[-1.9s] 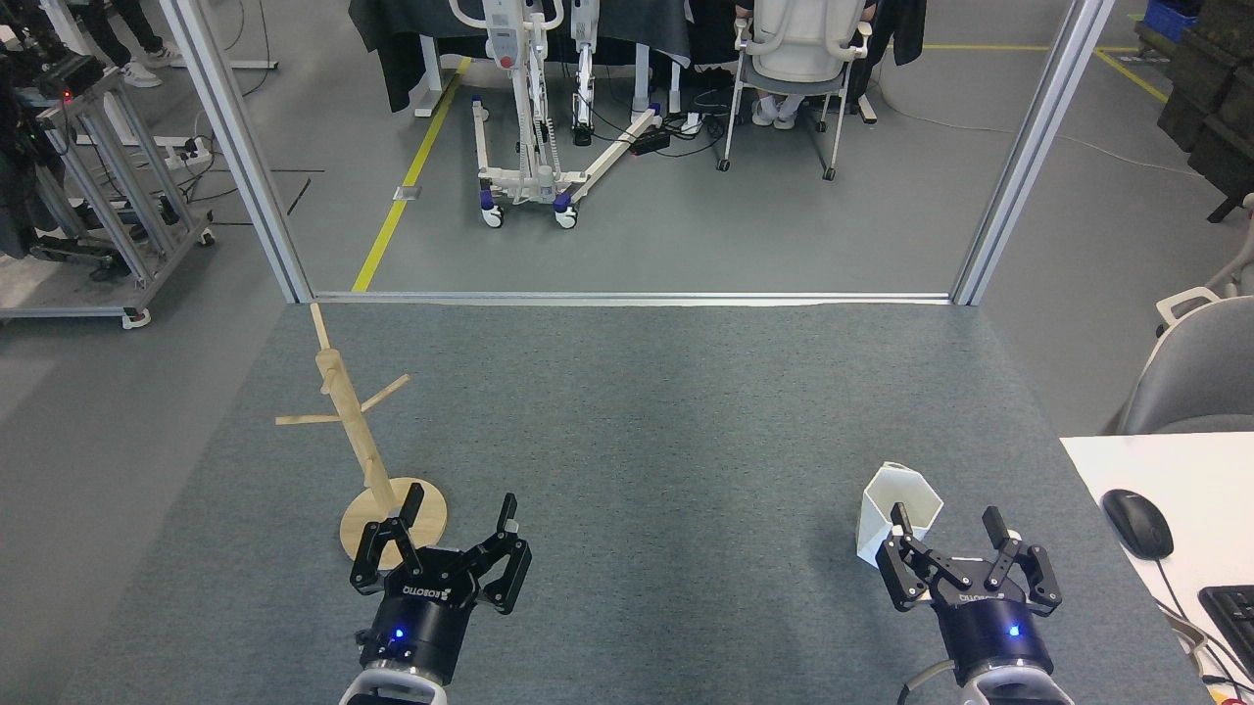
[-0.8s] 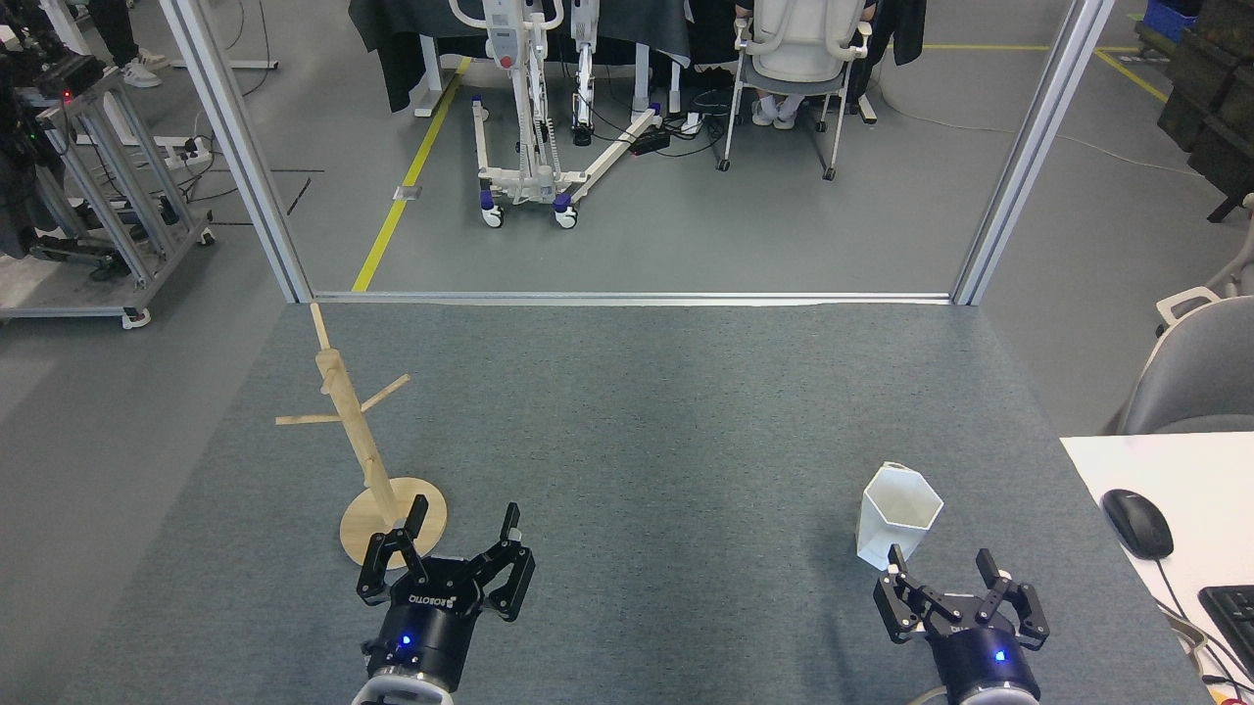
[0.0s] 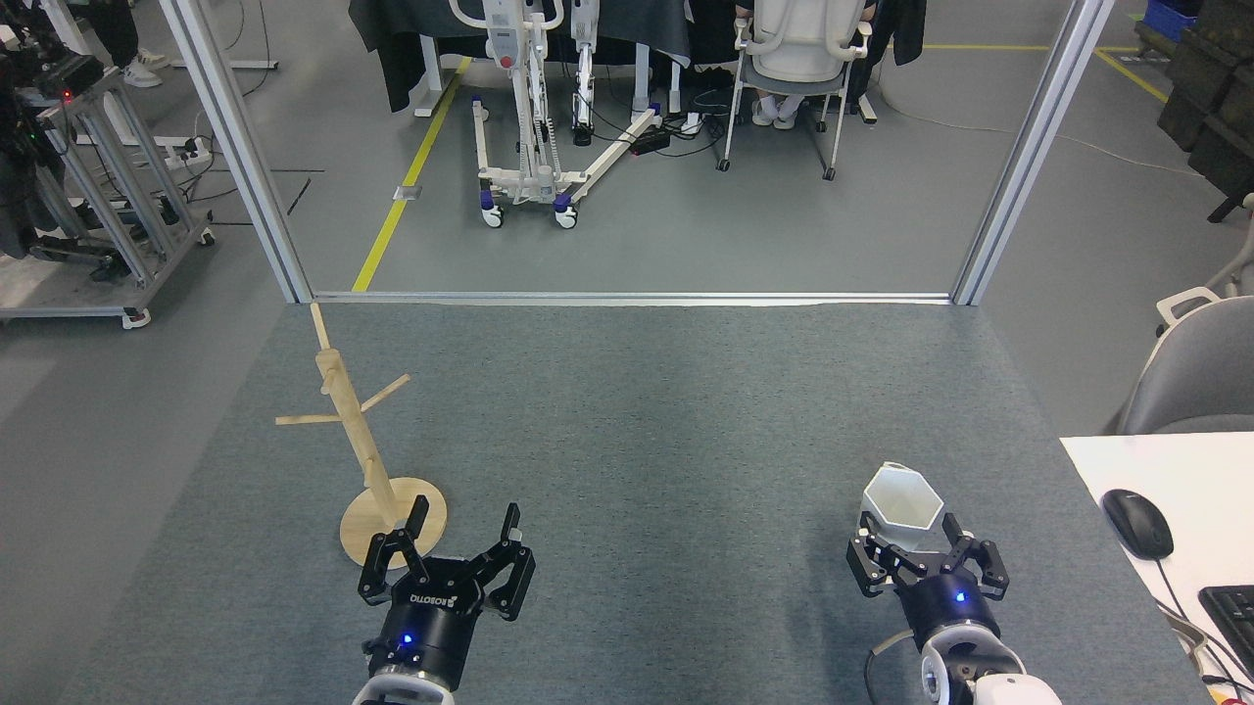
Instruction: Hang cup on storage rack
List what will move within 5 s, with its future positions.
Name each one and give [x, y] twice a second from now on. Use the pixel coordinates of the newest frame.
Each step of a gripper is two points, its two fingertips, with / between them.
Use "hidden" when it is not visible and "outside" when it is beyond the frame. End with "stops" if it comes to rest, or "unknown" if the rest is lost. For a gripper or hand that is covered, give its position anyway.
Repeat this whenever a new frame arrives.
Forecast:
white hexagonal cup: [895, 515] [903, 506] [897, 505] [882, 475] [836, 396] [748, 340] [687, 349] [681, 366] [685, 359] [686, 360] [682, 368]
robot's left gripper: [430, 496]/[513, 503] [437, 496]/[519, 503] [438, 496]/[520, 504] [437, 497]/[519, 505] [444, 490]/[526, 499] [464, 467]/[544, 478] [503, 464]/[578, 477] [519, 438]/[594, 454] [560, 433]/[636, 452] [567, 448]/[644, 467] [590, 442]/[669, 461]
robot's right gripper: [948, 521]/[872, 520] [950, 502]/[875, 499] [915, 492]/[879, 491] [893, 468]/[877, 468] [864, 392]/[855, 394] [725, 305]/[715, 313] [670, 334]/[664, 343] [671, 351]/[667, 359] [674, 345]/[670, 352] [676, 339]/[672, 346] [671, 351]/[667, 358]

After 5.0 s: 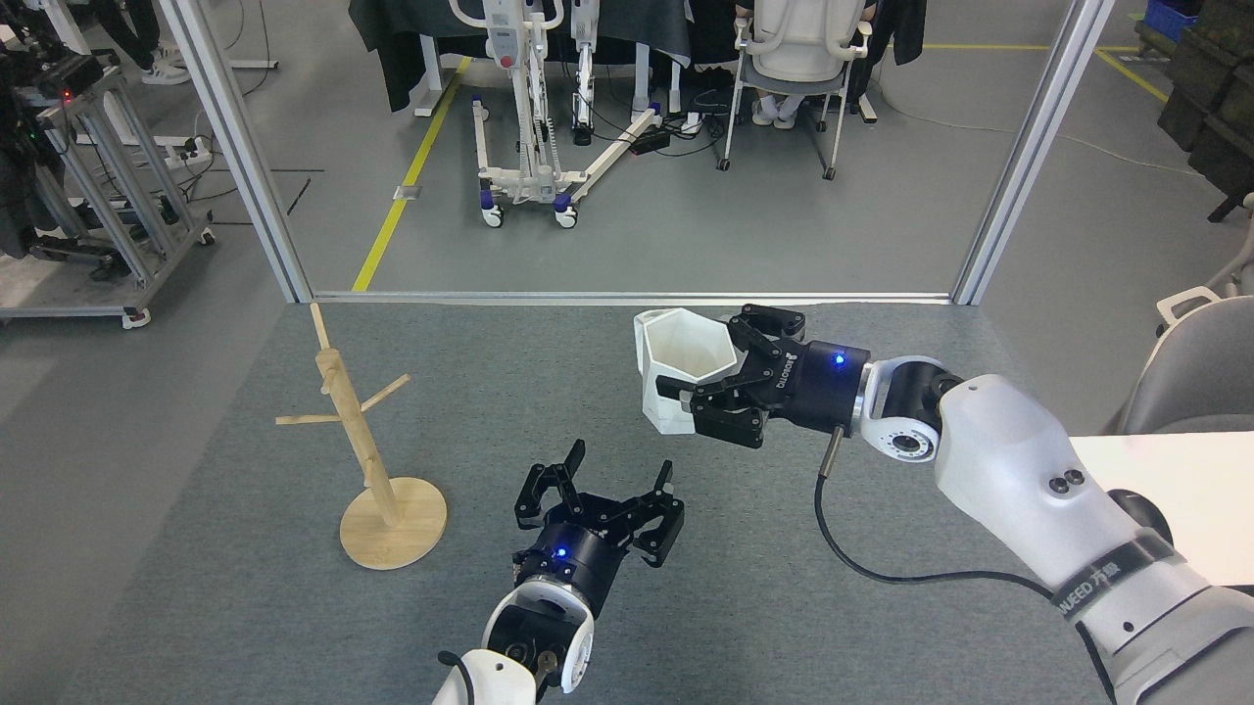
white hexagonal cup: [682, 368] [674, 370] [668, 375] [665, 379] [666, 387] [667, 388] [668, 385] [665, 383] [664, 381] [666, 376] [659, 389]
robot's left gripper: [590, 443]/[669, 461] [596, 412]/[674, 433] [614, 391]/[694, 414] [619, 415]/[697, 440] [623, 419]/[700, 444] [624, 394]/[700, 419] [640, 386]/[687, 402] [668, 392]/[670, 393] [677, 390]/[677, 390] stops
robot's right gripper: [672, 350]/[667, 358] [664, 354]/[659, 362] [656, 357]/[652, 365] [656, 363]/[651, 370] [656, 372]/[652, 380] [656, 373]/[651, 381] [659, 367]/[653, 376] [685, 353]/[650, 412] [680, 354]/[647, 415] [681, 347]/[648, 409] [664, 309]/[637, 381]

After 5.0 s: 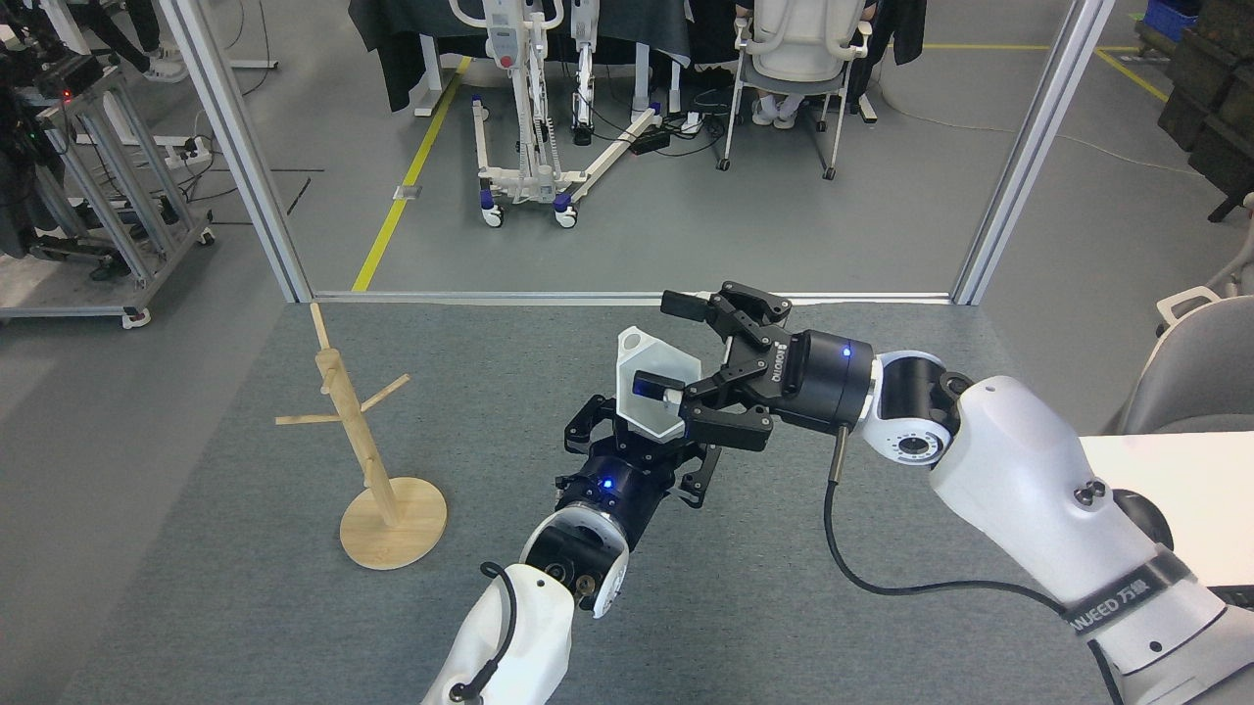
white hexagonal cup: [658, 390] [654, 390] [625, 450] [520, 505] [396, 501] [320, 515] [301, 515] [282, 494] [265, 474] [269, 472] [278, 468]
robot's left gripper: [681, 391]/[681, 391] [676, 390]/[677, 391] [665, 440]/[668, 441] [557, 508]/[559, 509] [405, 493]/[409, 495] [336, 508]/[344, 512] [307, 511]/[314, 515] [289, 494]/[296, 498] [265, 472]/[272, 476] [275, 471]/[283, 476] [283, 468]/[290, 473]
robot's right gripper: [665, 305]/[638, 376] [793, 211]/[748, 255] [984, 351]/[916, 346] [1047, 503]/[969, 485] [1042, 476]/[962, 460] [1037, 469]/[956, 455] [1032, 472]/[950, 458] stops

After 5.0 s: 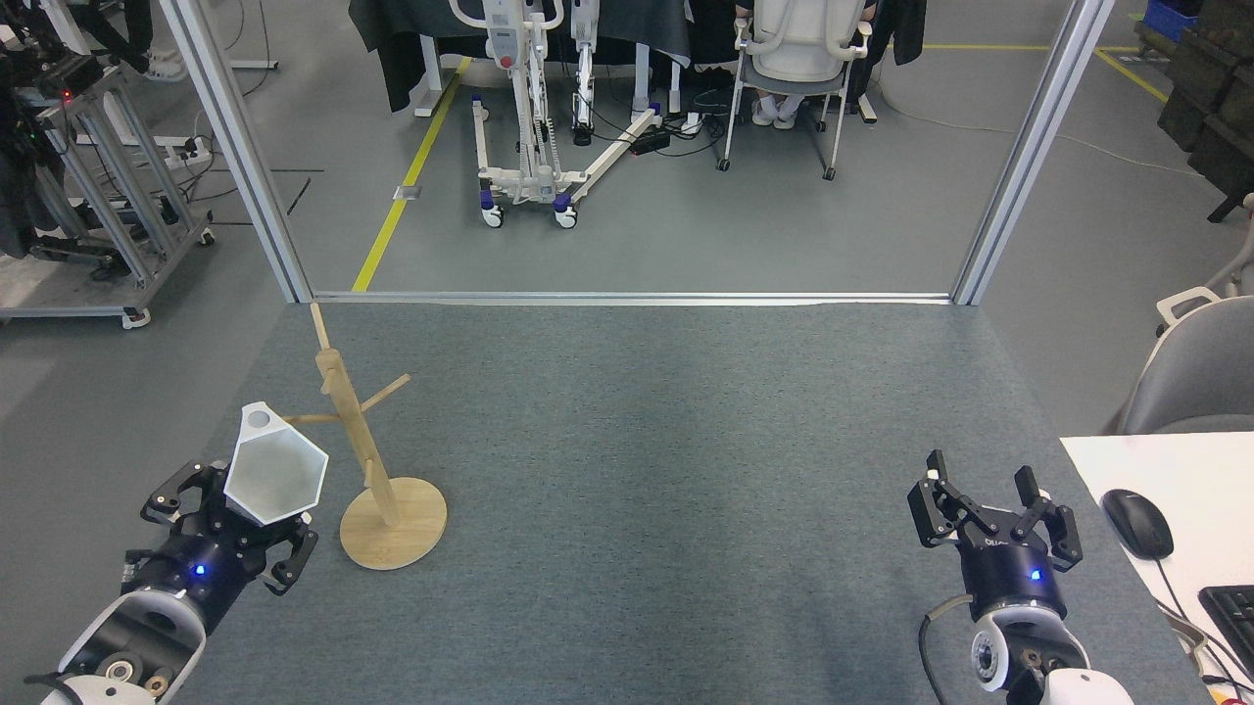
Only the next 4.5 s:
white hexagonal cup: [276, 468] [290, 468] [288, 467] [290, 464] [302, 462] [307, 458] [309, 466] [313, 462] [276, 472] [241, 484]
robot's left gripper: [283, 469]/[290, 473] [295, 468]/[302, 473] [298, 463]/[304, 468] [296, 462]/[302, 466] [308, 462]/[320, 469] [294, 444]/[345, 479] [281, 440]/[353, 489] [285, 441]/[356, 490] [231, 437]/[323, 470] [219, 449]/[317, 479]

